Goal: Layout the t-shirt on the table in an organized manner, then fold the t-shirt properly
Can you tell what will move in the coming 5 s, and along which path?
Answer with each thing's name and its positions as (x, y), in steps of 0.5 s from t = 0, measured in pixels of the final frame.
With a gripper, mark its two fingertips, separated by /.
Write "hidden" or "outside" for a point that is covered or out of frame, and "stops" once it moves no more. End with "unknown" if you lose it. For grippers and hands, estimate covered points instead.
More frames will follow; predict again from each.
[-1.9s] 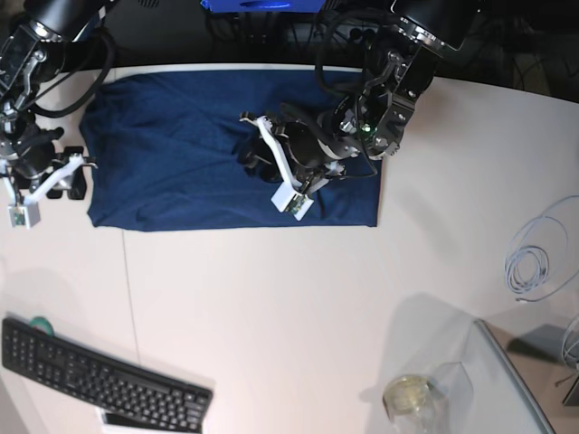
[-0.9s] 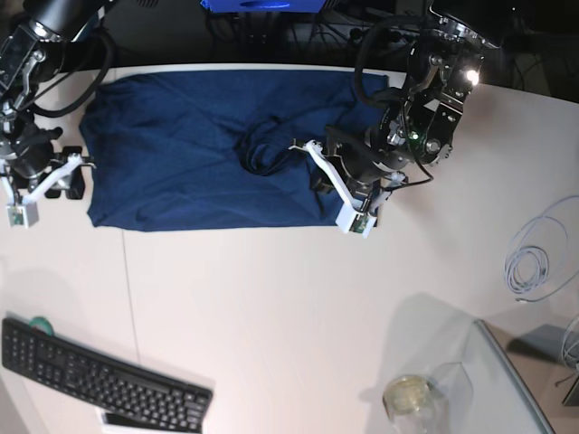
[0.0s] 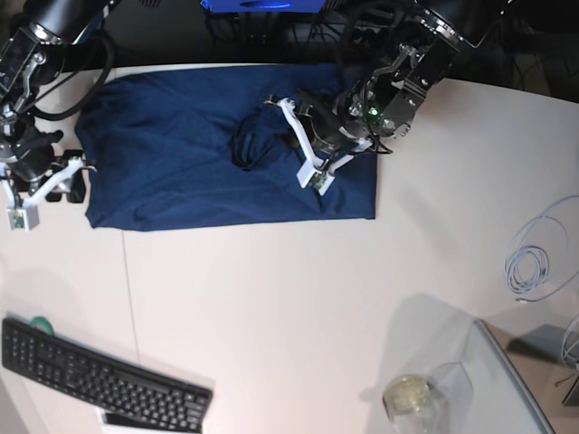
navy blue t-shirt: (229, 146) (229, 146) (229, 146) (229, 146) (229, 146) (229, 146) (229, 146) (225, 152) (223, 156) stops
robot's left gripper: (289, 138)/(289, 138) (252, 108)/(252, 108) (253, 135)/(253, 134) (278, 125)/(278, 125) (252, 183)/(252, 183) (223, 227)/(223, 227) (273, 152)/(273, 152) (269, 185)/(268, 184) (228, 250)/(228, 250) (336, 225)/(336, 225) (442, 164)/(442, 164)
robot's right gripper: (77, 206)/(58, 204) (77, 207)/(58, 205) (78, 209)/(59, 207) (78, 209)/(59, 207) (78, 208)/(59, 206) (78, 206)/(59, 204) (83, 202)/(64, 200) (86, 198)/(68, 196) (85, 199)/(66, 196) (82, 201)/(63, 198) (60, 186)/(40, 173)

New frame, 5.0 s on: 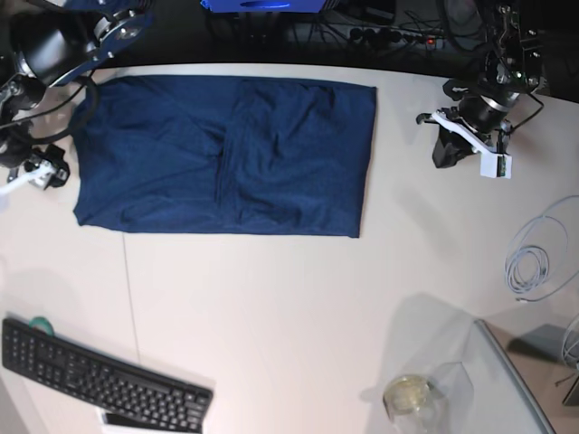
navy blue t-shirt: (223, 156) (223, 156) (222, 156) (219, 155) (221, 150) (226, 147) (246, 148) (252, 148) stops
robot's left gripper: (442, 164)/(442, 164) (413, 180)/(413, 180) (350, 186)/(349, 186) (342, 191)/(342, 191) (311, 178)/(311, 178) (295, 178)/(295, 178) (293, 178)/(293, 178) (308, 179)/(308, 179) (383, 163)/(383, 163) (495, 161)/(495, 161) (498, 156)/(498, 156)
robot's right gripper: (60, 186)/(40, 173) (79, 174)/(70, 158) (111, 174)/(100, 161) (131, 164)/(128, 161) (134, 163)/(132, 162) (201, 178)/(199, 178) (248, 208)/(246, 208) (253, 193)/(251, 193) (266, 177)/(249, 171) (203, 218)/(177, 215) (174, 188)/(149, 184)

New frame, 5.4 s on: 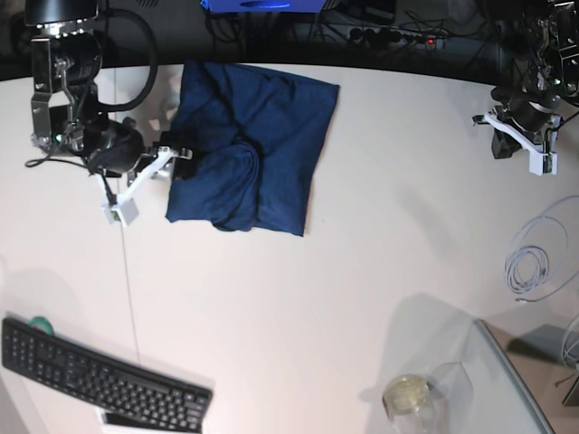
robot's left gripper: (497, 154)/(497, 154) (497, 147)/(497, 147) (476, 150)/(476, 150) (475, 147)/(475, 147) (475, 142)/(475, 142) stops
robot's right gripper: (188, 180)/(161, 177) (207, 172)/(205, 172) (277, 146)/(276, 146) (312, 129)/(311, 130) (347, 100)/(325, 120) (257, 202)/(239, 206) (250, 207)/(232, 209) (239, 204)/(222, 206) (247, 219)/(247, 219) (239, 224)/(209, 226) (234, 212)/(218, 213)

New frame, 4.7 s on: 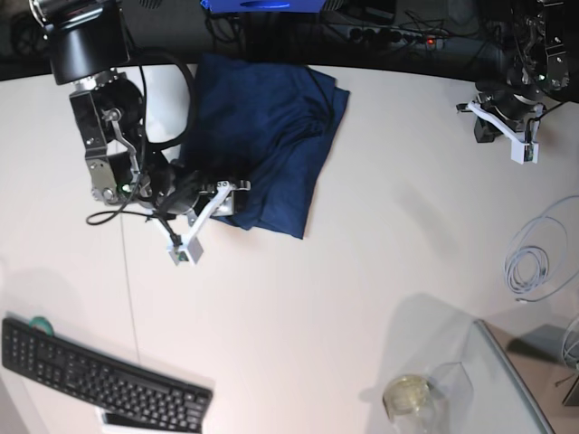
navy blue t-shirt: (256, 144) (257, 144) (258, 145) (258, 145) (257, 145) (257, 145) (257, 145) (257, 146) (266, 141) (283, 143) (302, 177)
robot's left gripper: (479, 139)/(479, 139) (479, 139)/(479, 139) (479, 139)/(479, 139) (478, 139)/(477, 139) (476, 139)/(476, 139) (391, 182)/(381, 178) (323, 182)/(282, 163) (305, 172)/(301, 171) (304, 175)/(303, 172) (331, 171)/(331, 168) (318, 217)/(319, 214)
robot's right gripper: (239, 212)/(210, 213) (231, 212)/(221, 212) (299, 210)/(297, 210) (314, 228)/(312, 228) (335, 242)/(307, 247) (190, 263)/(162, 262) (88, 218)/(64, 213) (81, 213)/(58, 207) (39, 212)/(18, 203) (42, 201)/(23, 189) (55, 193)/(36, 181)

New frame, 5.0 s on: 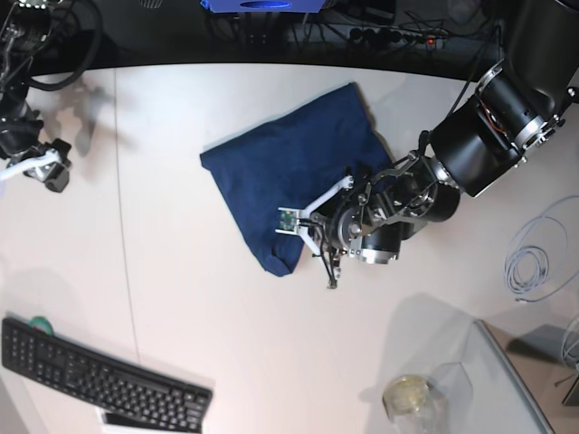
navy blue t-shirt: (302, 177) (269, 165) (260, 172) (257, 172) (259, 174) (257, 176) (259, 179) stops
robot's left gripper: (318, 217)/(319, 214) (275, 211)/(275, 209) (257, 217)/(258, 214) (255, 220)/(256, 217) (248, 220)/(249, 217) (241, 220)/(242, 217) (239, 245)/(249, 214) (220, 320)/(224, 276) (297, 297)/(297, 297) (456, 126)/(456, 126) outside
robot's right gripper: (55, 193)/(36, 181) (56, 193)/(37, 180) (112, 168)/(112, 168) (156, 141)/(155, 141) (190, 127)/(190, 127) (194, 124)/(194, 124) (191, 125)/(190, 125) (156, 131)/(156, 131) (111, 148)/(110, 148) (41, 122)/(41, 122) (15, 22)/(15, 22)

